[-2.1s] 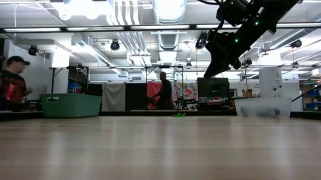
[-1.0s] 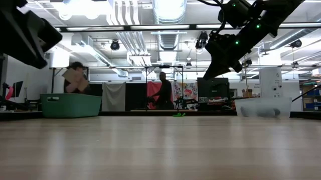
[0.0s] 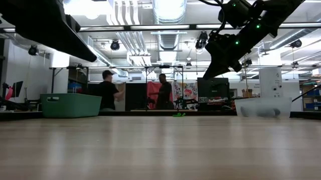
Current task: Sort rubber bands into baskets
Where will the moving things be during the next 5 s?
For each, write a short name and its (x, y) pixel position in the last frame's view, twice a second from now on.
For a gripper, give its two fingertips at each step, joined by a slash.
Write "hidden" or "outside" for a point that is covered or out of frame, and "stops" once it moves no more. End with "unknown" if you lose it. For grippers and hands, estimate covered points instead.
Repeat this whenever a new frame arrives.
green rubber band: (179, 115) (179, 115) (179, 115) (179, 115) (179, 115) (179, 115) (179, 115) (173, 107) (162, 73) (157, 38) (157, 37)
robot's left gripper: (93, 58)/(91, 58) (94, 69)/(93, 68) (95, 67)/(94, 67) (103, 35)/(102, 35) (86, 15)/(84, 13) (91, 22)/(90, 21) (92, 22)/(90, 21) (96, 25)/(95, 24) (111, 27)/(107, 22) (127, 31)/(127, 35) (138, 37)/(141, 41)
robot's right gripper: (204, 77)/(204, 77) (205, 78)/(205, 78) (204, 77)/(204, 77) (181, 78)/(181, 78) (171, 100)/(171, 100) (176, 110)/(178, 110) (177, 120)/(185, 119) (179, 116)/(179, 116) (161, 68)/(161, 68) (157, 37)/(157, 37) (156, 36)/(156, 36)

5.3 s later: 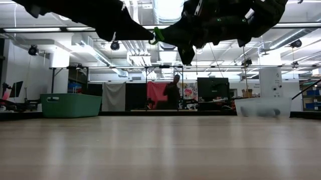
green rubber band: (156, 36) (156, 36) (156, 38) (155, 40) (135, 46) (108, 49) hidden hidden hidden hidden hidden
robot's left gripper: (148, 34)/(152, 36) (152, 35)/(155, 37) (152, 39)/(152, 39) (152, 39)/(152, 39) (140, 40)/(140, 40) (98, 23)/(98, 23) outside outside outside outside outside
robot's right gripper: (156, 36)/(156, 36) (156, 36)/(156, 36) (156, 36)/(156, 36) (158, 40)/(158, 46) (162, 45)/(162, 57) (164, 59)/(166, 69) (165, 61)/(167, 71) (165, 61)/(167, 71) (164, 61)/(166, 71) (165, 61)/(166, 70) (168, 35)/(166, 41)

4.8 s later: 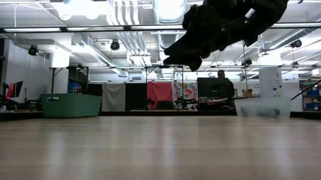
robot's left gripper: outside (65, 14)/(63, 14) (113, 5)/(113, 5) (92, 15)/(92, 15) (76, 24)/(76, 24) (73, 35)/(73, 35) (73, 37)/(73, 37) (73, 38)/(73, 38) (77, 42)/(77, 42) (78, 44)/(78, 44) (79, 33)/(79, 33)
robot's right gripper: (164, 54)/(164, 62) (184, 11)/(180, 17) (205, 16)/(202, 19) (205, 22)/(203, 24) (218, 28)/(217, 29) (237, 28)/(236, 30) (243, 19)/(241, 21) (254, 13)/(251, 15) (259, 12)/(257, 14) (251, 31)/(249, 32) (250, 39)/(248, 39)

